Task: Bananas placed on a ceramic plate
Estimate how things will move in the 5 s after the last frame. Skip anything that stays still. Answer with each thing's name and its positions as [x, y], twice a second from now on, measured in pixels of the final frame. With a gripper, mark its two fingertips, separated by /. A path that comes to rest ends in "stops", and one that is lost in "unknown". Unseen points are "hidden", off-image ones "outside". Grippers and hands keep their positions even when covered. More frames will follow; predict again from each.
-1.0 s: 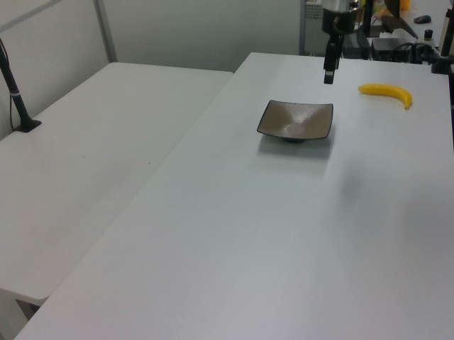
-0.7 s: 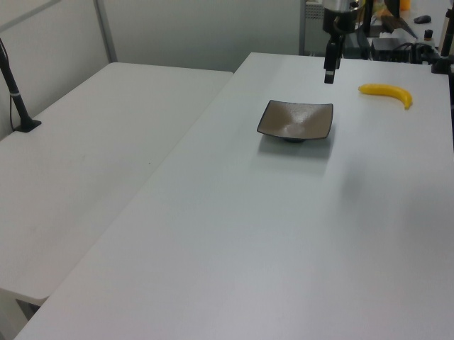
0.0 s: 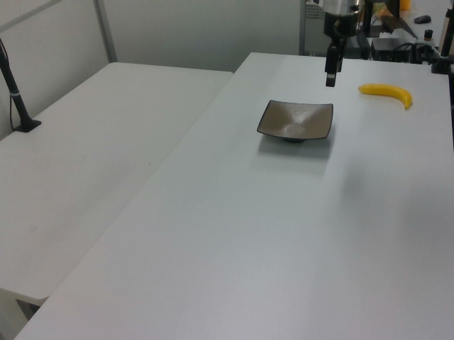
yellow banana: [389, 91] [389, 91] [389, 91] [389, 91] [389, 91] [389, 91] [389, 91] [389, 91] [388, 90] [376, 78] [349, 63]
gripper: [337, 73]/[331, 87] [337, 66]/[329, 79] [350, 65]/[338, 77] [367, 59]/[355, 71] [385, 65]/[373, 79] [396, 65]/[384, 80] [401, 76]/[390, 92] [401, 84]/[390, 99] [397, 91]/[393, 96] [387, 80]/[382, 84] [358, 66]/[352, 68]

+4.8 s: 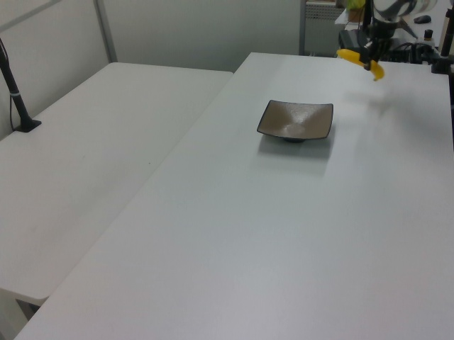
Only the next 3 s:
yellow banana: [362, 62] [321, 69] [305, 96] [294, 117] stops
gripper: [372, 69]/[367, 71] [328, 79]/[322, 80] [307, 101]/[295, 101] [306, 100]/[286, 101] [320, 83]/[303, 90] [335, 81]/[324, 94] [342, 77]/[332, 90]

